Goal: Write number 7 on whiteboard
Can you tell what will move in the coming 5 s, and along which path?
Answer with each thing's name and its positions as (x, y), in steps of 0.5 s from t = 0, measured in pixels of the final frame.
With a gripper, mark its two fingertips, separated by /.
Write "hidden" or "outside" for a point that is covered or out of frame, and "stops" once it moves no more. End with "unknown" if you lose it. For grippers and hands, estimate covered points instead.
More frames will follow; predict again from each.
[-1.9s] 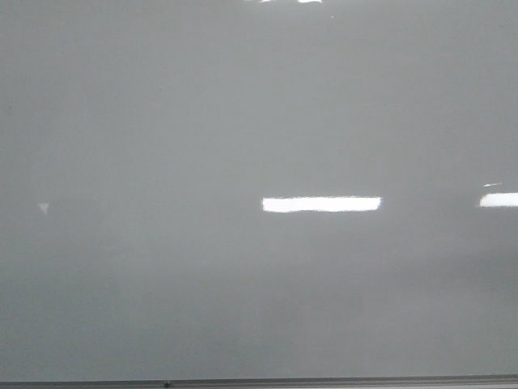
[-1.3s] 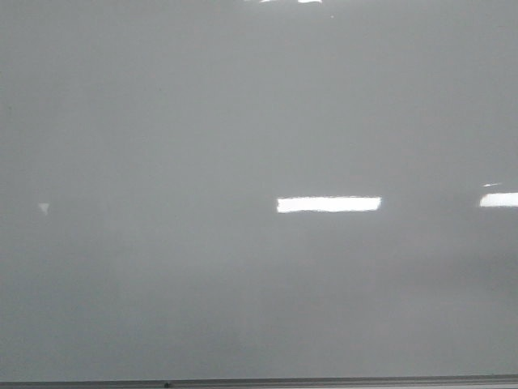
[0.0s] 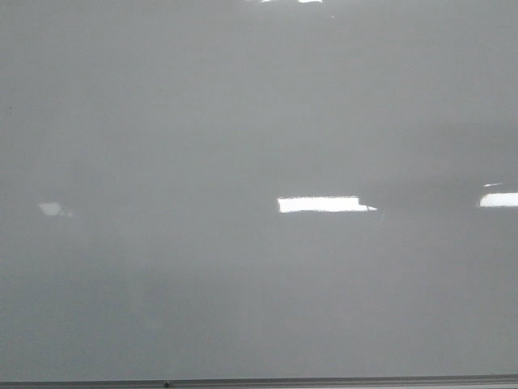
whiteboard marker with red attachment: hidden hidden hidden hidden hidden hidden hidden (71, 78) (84, 89) (89, 84) (95, 77)
robot's left gripper: outside outside outside outside outside outside outside (76, 134)/(76, 147) (107, 153)/(103, 172) (118, 137)/(115, 157) (128, 120)/(128, 137)
robot's right gripper: outside outside outside outside outside outside outside outside outside outside/(139, 11) (92, 14)/(121, 28)

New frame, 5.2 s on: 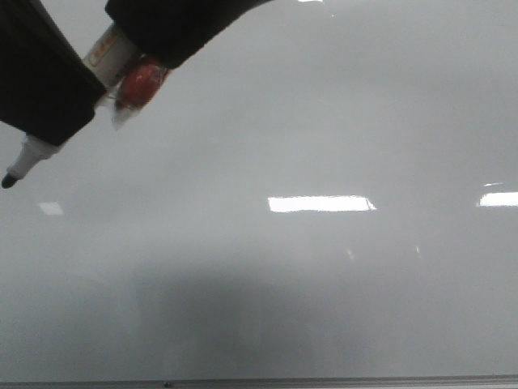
whiteboard marker with red attachment: (98, 75) (193, 91) (184, 80) (174, 69) (203, 62) (247, 74) (205, 130) (140, 117) (68, 117) (0, 116) (5, 117)
robot's left gripper: (129, 121)/(128, 137) (90, 21)/(96, 71) outside outside outside outside outside outside (15, 198)/(12, 259) (21, 192)/(21, 229) (22, 199)/(21, 222)
robot's right gripper: (98, 19)/(121, 31) (219, 36)/(231, 41) (343, 8)/(359, 12) (192, 35)/(208, 40) (210, 43)/(224, 47) (285, 69)/(298, 73) (229, 142)/(242, 142) (87, 61)/(104, 50) outside outside/(2, 62) outside/(24, 25)

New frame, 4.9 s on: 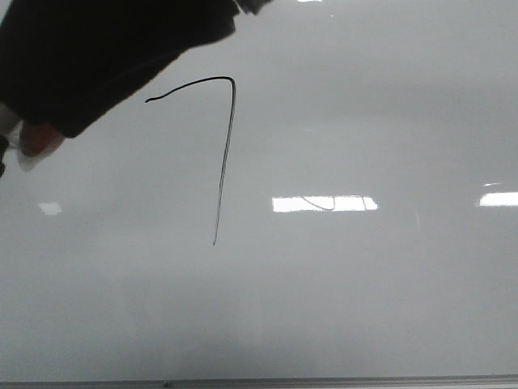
whiteboard marker with red attachment: (0, 124) (17, 99) hidden hidden hidden hidden hidden hidden hidden hidden hidden
robot's left gripper: (21, 199)/(21, 223) (15, 198)/(22, 211) outside outside outside outside outside outside stops
robot's right gripper: outside/(12, 56) outside outside outside outside stops

